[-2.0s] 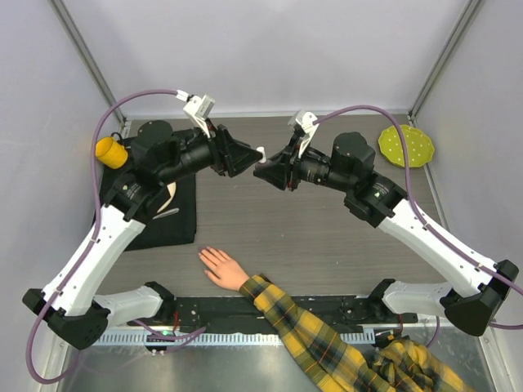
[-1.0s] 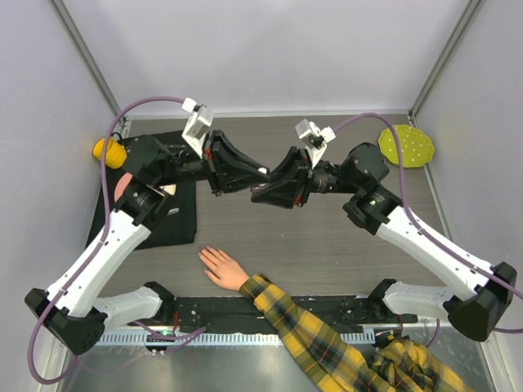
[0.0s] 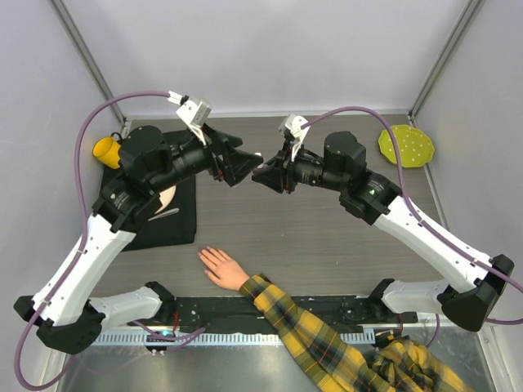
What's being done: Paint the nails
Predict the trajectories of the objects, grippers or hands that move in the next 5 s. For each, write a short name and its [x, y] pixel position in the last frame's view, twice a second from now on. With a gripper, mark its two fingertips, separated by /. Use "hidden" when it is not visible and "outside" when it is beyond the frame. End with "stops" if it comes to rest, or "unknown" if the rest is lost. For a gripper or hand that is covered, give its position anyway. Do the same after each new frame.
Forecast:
nail polish bottle with white cap: [258, 166] hidden [260, 168] [256, 190] [255, 188] [261, 167] [262, 165] [263, 168] [261, 191] [256, 182] [258, 167]
robot's left gripper: [243, 141]/[262, 157] [254, 147]/[270, 155] [268, 155]/[269, 156] [265, 178]/[264, 181] [253, 153]/[261, 183] [233, 139]/[250, 149] [257, 152]/[272, 161] [268, 158]/[272, 160] [272, 186]/[271, 191] [247, 153]/[258, 176] [241, 149]/[256, 159]
robot's right gripper: [254, 176]/[258, 170] [256, 173]/[261, 166] [257, 172]/[261, 166] [247, 206]/[244, 198] [248, 202]/[248, 194] [255, 176]/[259, 170] [257, 174]/[261, 168] [257, 174]/[261, 168] [251, 211]/[248, 202] [250, 197]/[251, 188] [251, 177]/[255, 170]

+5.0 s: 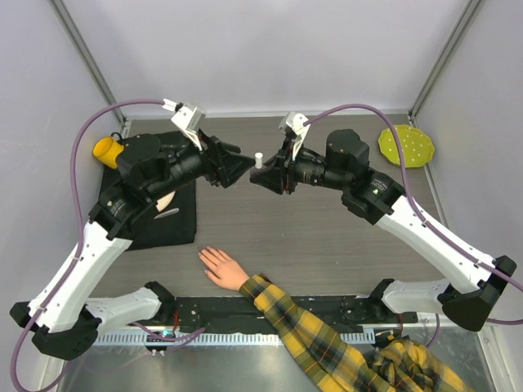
nail polish bottle with white cap: [258, 167] [259, 167] [261, 169] [258, 174] [255, 177] [257, 171] [258, 170] [258, 172] stops
robot's left gripper: [240, 149]/[255, 159] [257, 154]/[268, 160] [269, 163]/[270, 164] [268, 182]/[267, 185] [232, 147]/[242, 164] [240, 146]/[255, 156] [262, 160]/[269, 165] [270, 178]/[271, 183] [263, 169]/[265, 190] [230, 146]/[248, 164] [240, 155]/[256, 169]
robot's right gripper: [251, 177]/[255, 171] [253, 177]/[257, 170] [254, 181]/[258, 174] [252, 207]/[250, 198] [249, 187]/[251, 180] [252, 181]/[256, 174] [253, 181]/[257, 174] [250, 203]/[250, 195] [251, 208]/[249, 199] [252, 188]/[255, 180] [254, 186]/[258, 179]

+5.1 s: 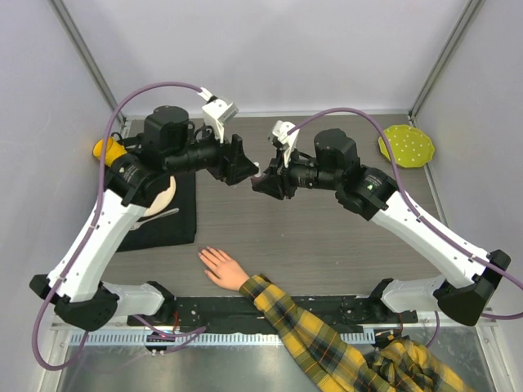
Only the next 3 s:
robot's left gripper: [245, 157]/[259, 169] [259, 167]/[260, 168] [235, 136]/[239, 137] [230, 146]/[233, 146] [233, 161]/[235, 160] [230, 162]/[237, 159] [218, 156]/[243, 147]
robot's right gripper: [254, 186]/[258, 179] [254, 185]/[259, 176] [276, 182]/[305, 168] [292, 179]/[323, 168] [297, 179]/[328, 168] [298, 181]/[328, 170] [300, 179]/[332, 171]

